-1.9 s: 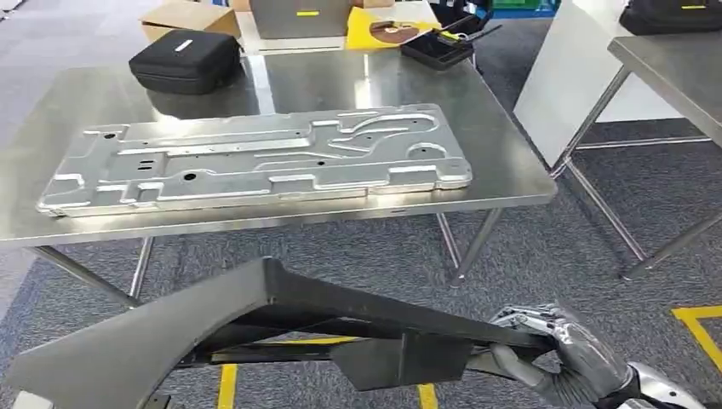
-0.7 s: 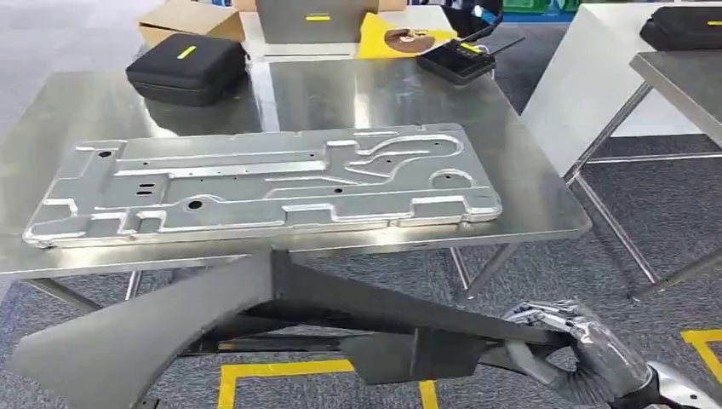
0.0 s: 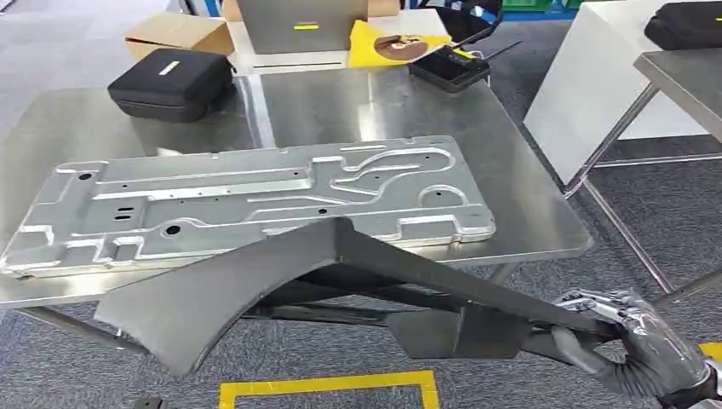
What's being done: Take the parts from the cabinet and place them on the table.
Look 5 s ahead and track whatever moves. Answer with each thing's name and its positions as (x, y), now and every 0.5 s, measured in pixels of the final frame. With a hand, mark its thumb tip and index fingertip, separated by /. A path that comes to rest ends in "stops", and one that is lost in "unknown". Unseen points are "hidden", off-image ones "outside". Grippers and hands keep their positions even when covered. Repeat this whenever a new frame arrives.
black plastic trim panel: (347, 296) (361, 291) (363, 289) (384, 249) (408, 232) (398, 192) (364, 158) (270, 155) (250, 158) (265, 158) (273, 158)
right robot hand: (557, 332)/(553, 302) (570, 329)/(569, 298) (573, 324)/(570, 294) (583, 303)/(584, 269) (581, 290)/(588, 259) (544, 239)/(550, 210) (490, 194)/(493, 167) (396, 186)/(394, 158) (365, 188)/(364, 163) (356, 184)/(360, 160) (340, 181)/(346, 150)

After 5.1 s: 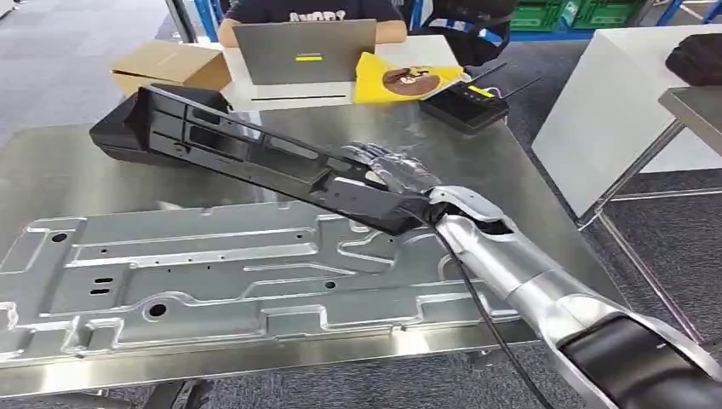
black plastic trim panel: (274, 158) (299, 163) (324, 168) (335, 169) (337, 168) (338, 169) (334, 169) (332, 165) (330, 151) (331, 132) (341, 115)
right robot hand: (336, 181)/(343, 148) (330, 165)/(336, 123) (324, 150)/(329, 98) (362, 95)/(359, 26) (587, 72)/(600, 2) (679, 220)/(680, 90) (695, 277)/(708, 157) (697, 320)/(707, 202) (692, 338)/(697, 216) (673, 355)/(654, 239) (620, 370)/(587, 278)

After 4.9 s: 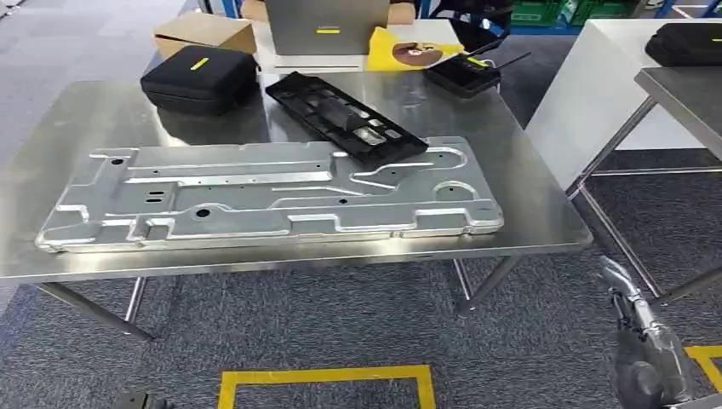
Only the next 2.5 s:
black plastic trim panel: (345, 119) (326, 102) (347, 87) (331, 71) (350, 56) (335, 43)
right robot hand: (635, 371)/(599, 271) (561, 367)/(537, 307) (553, 407)/(534, 390) outside outside outside

